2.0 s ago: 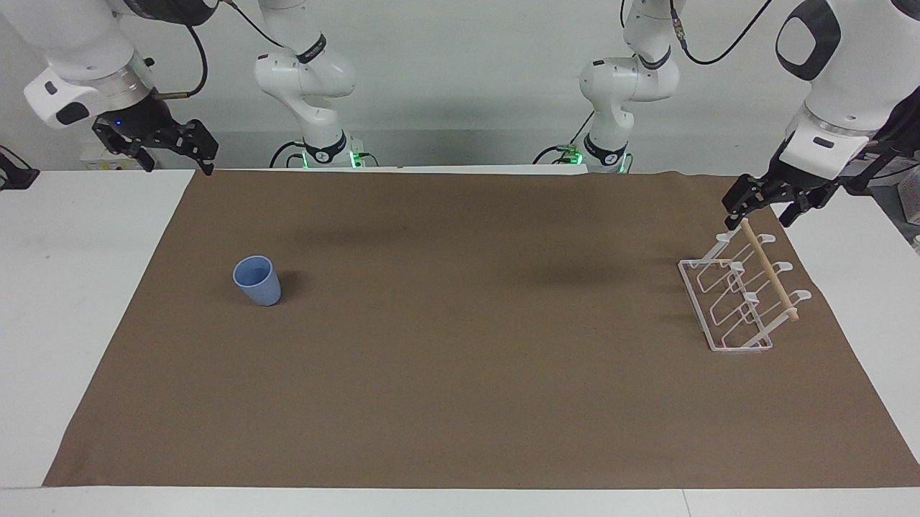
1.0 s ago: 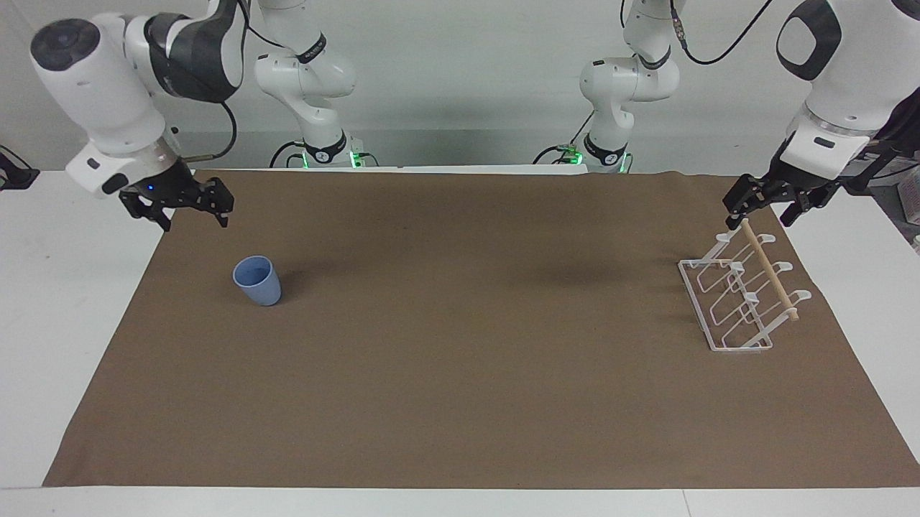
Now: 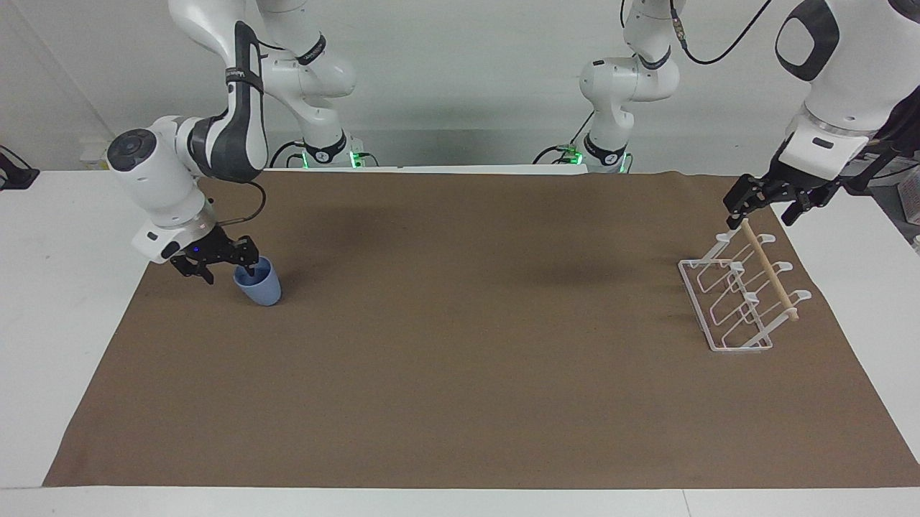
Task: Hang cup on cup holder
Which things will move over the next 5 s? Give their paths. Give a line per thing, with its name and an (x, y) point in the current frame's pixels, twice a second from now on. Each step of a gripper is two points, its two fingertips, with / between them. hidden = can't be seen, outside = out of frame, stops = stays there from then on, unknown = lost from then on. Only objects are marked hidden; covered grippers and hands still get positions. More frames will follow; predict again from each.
blue plastic cup: (257, 280) (257, 280) (258, 280) (287, 261) (357, 231) (447, 205) (514, 194) (530, 190) (528, 191) stops
robot's left gripper: (736, 223)/(788, 219) (736, 223)/(788, 219) (736, 223)/(787, 219) (735, 223)/(786, 219) (732, 226)/(778, 215) (726, 229)/(764, 212) (652, 231)/(673, 206) (595, 227)/(595, 193) (544, 212)/(542, 179) (540, 221)/(536, 188) (534, 219)/(530, 191)
robot's right gripper: (214, 281)/(252, 273) (223, 287)/(253, 281) (240, 284)/(242, 283) (250, 262)/(252, 261) (338, 242)/(340, 241) (430, 212)/(431, 210) (501, 201)/(503, 200) stops

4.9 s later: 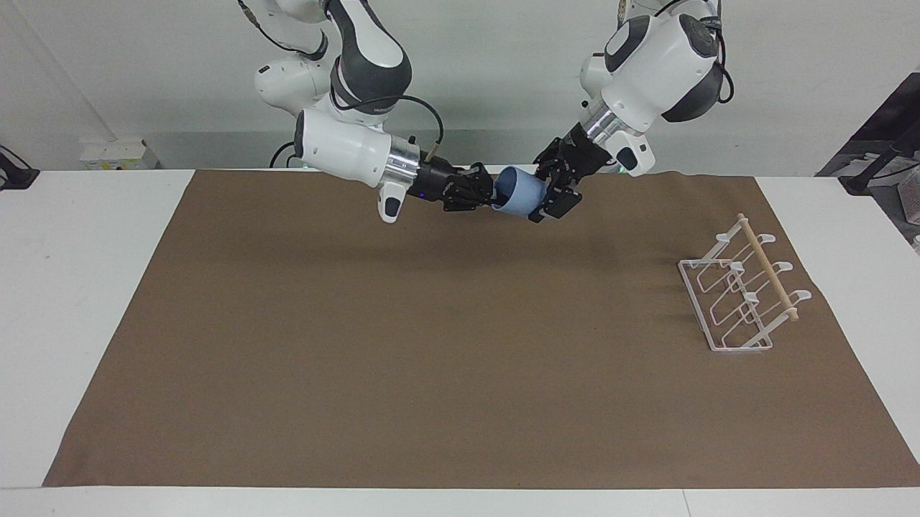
blue plastic cup: (523, 192) (524, 193) (562, 208) (656, 227) (774, 234) (808, 264) (782, 277) (782, 284) (784, 295) (784, 297) (744, 306)
robot's left gripper: (534, 219)/(530, 191) (535, 219)/(531, 192) (570, 229)/(564, 201) (682, 250)/(673, 221) (795, 251)/(797, 219) (809, 285)/(823, 250) (785, 297)/(795, 263) (785, 306)/(795, 272) (788, 316)/(799, 283) stops
robot's right gripper: (505, 203)/(506, 202) (504, 204)/(509, 199) (443, 232)/(475, 209) (367, 259)/(407, 242) (238, 230)/(288, 225) (171, 204)/(224, 206) (163, 203)/(215, 206) stops

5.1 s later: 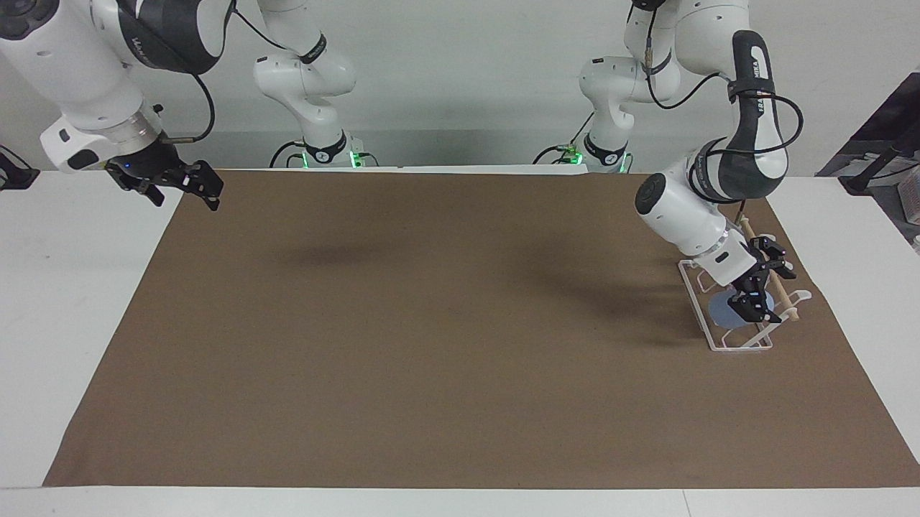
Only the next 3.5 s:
robot's left gripper: (782, 317)/(795, 277) (785, 315)/(798, 273) (768, 289)/(791, 253) (720, 257)/(764, 242) (722, 242)/(773, 235) (738, 225)/(790, 219) (728, 232)/(780, 230) (730, 228)/(782, 225)

